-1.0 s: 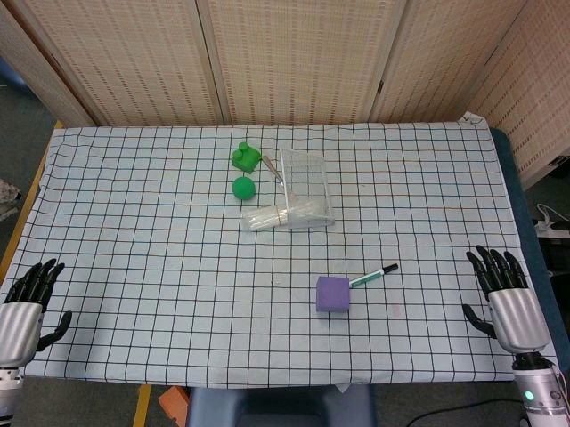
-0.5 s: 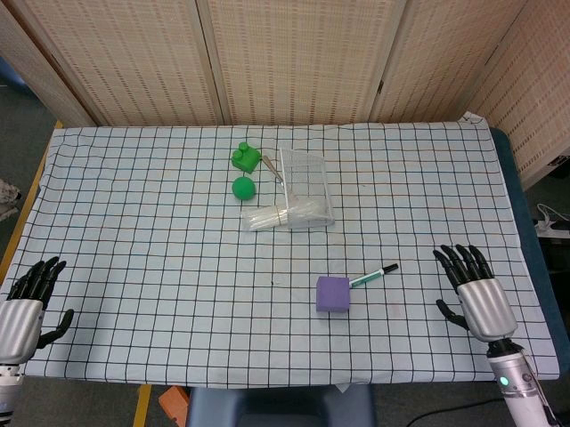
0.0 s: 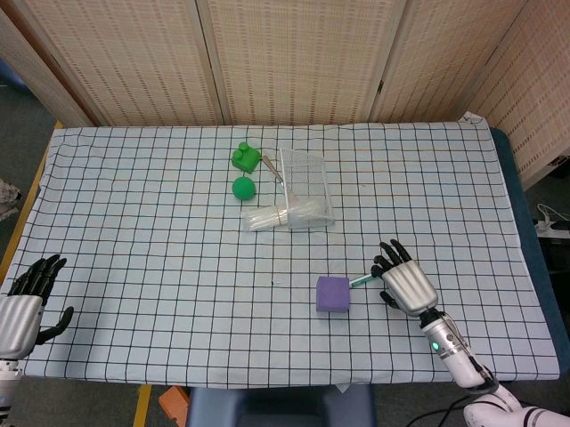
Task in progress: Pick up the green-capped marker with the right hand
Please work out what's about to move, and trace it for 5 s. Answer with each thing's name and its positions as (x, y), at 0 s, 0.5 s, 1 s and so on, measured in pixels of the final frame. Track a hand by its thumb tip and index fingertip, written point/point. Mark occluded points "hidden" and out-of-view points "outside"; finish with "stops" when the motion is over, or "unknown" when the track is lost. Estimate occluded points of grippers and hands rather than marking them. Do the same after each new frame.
green and white marker: (373, 276) (373, 276) (373, 276) (373, 279) (374, 281) (376, 283) (388, 284) (385, 297) (362, 296) (333, 290) (304, 292)
purple cube: (333, 294) (333, 294) (333, 294) (333, 294) (333, 294) (333, 294) (333, 294) (333, 294) (318, 294) (290, 291) (261, 294)
left robot hand: (71, 309)/(65, 260) (69, 308)/(62, 259) (69, 308)/(64, 259) (71, 308)/(66, 259) (71, 309)/(67, 260) (71, 309)/(66, 260) (71, 309)/(67, 260) (71, 309)/(66, 260) (67, 309)/(60, 259) (62, 308)/(55, 259) (58, 309)/(51, 259)
right robot hand: (382, 294)/(373, 273) (371, 288)/(364, 270) (368, 286)/(362, 270) (368, 286)/(362, 272) (368, 287)/(362, 273) (370, 288)/(364, 275) (383, 289)/(379, 275) (380, 302)/(377, 287) (355, 302)/(352, 286) (326, 295)/(322, 280) (298, 297)/(292, 281)

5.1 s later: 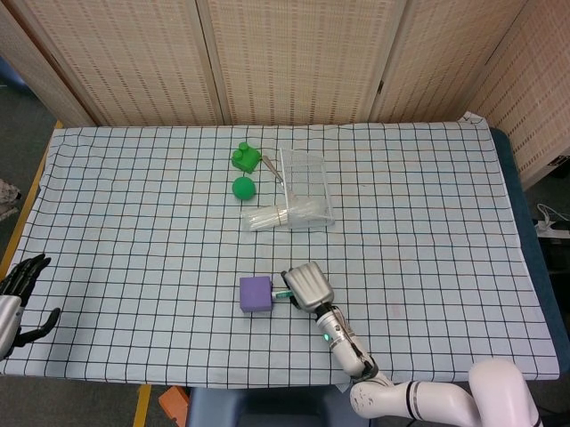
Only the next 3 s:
green and white marker: (297, 293) (270, 289) (245, 292) (230, 296) (287, 282) (362, 277) (380, 283)
purple cube: (256, 294) (227, 295) (203, 298) (187, 302) stops
left robot hand: (58, 310)/(50, 259) (59, 311)/(51, 260) (57, 312)/(49, 261) (54, 311)/(47, 260) (58, 312)/(52, 261) (65, 312)/(60, 263) (68, 312)/(63, 263)
right robot hand: (292, 298)/(287, 282) (265, 296)/(258, 279) (240, 298)/(233, 282) (224, 301)/(217, 286) (282, 288)/(275, 272) (358, 284)/(351, 267) (376, 291)/(370, 273)

